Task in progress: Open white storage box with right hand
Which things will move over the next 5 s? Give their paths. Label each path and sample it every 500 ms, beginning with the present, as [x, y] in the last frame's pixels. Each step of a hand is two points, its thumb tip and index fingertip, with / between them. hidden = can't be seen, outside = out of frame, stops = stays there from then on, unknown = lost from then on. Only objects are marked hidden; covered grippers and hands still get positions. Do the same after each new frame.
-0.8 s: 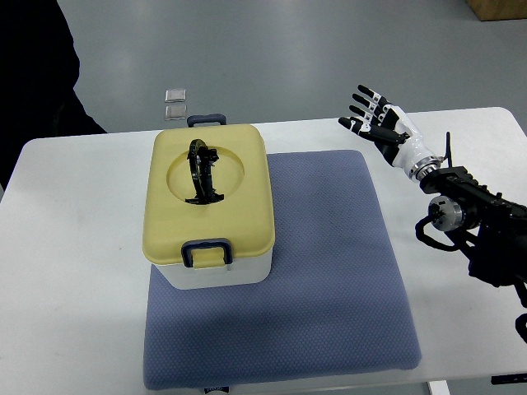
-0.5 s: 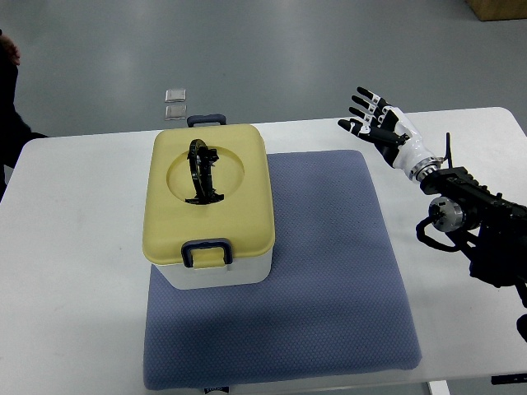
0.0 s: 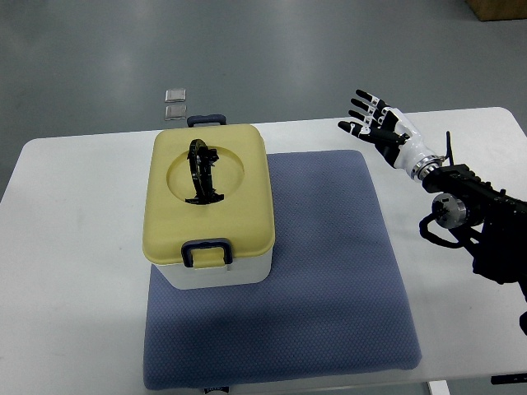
white five-fingered robot hand: [339, 125]/[357, 91] [343, 133]/[359, 101] [345, 132]/[359, 98] [327, 101]/[328, 51] [285, 87]/[255, 23] [235, 127]/[167, 80] [216, 171]/[136, 147] [224, 183]/[147, 166] [227, 187]/[157, 175] [217, 184]/[160, 182] [212, 183]/[172, 187]

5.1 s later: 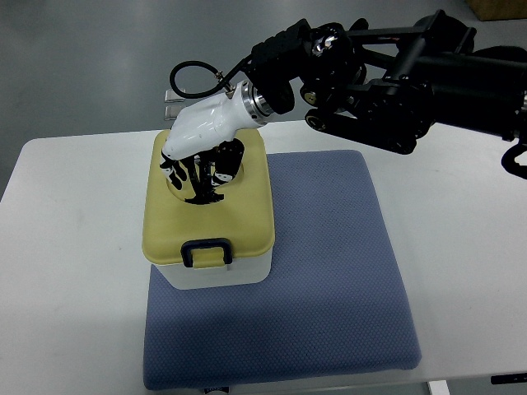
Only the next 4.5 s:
yellow box lid with black handle: [209, 193] [206, 190] [186, 175] [217, 151] [281, 124] [347, 112] [380, 155] [371, 180] [364, 181] [370, 184]
white five-fingered robot hand: [213, 183]/[178, 187] [211, 174]/[188, 181] [198, 141]/[180, 149] [236, 115]/[218, 117] [308, 101]/[289, 94] [376, 99]/[354, 86] [401, 137]/[378, 125] [392, 163]/[372, 153] [385, 165]/[365, 155] [394, 153]/[359, 132]

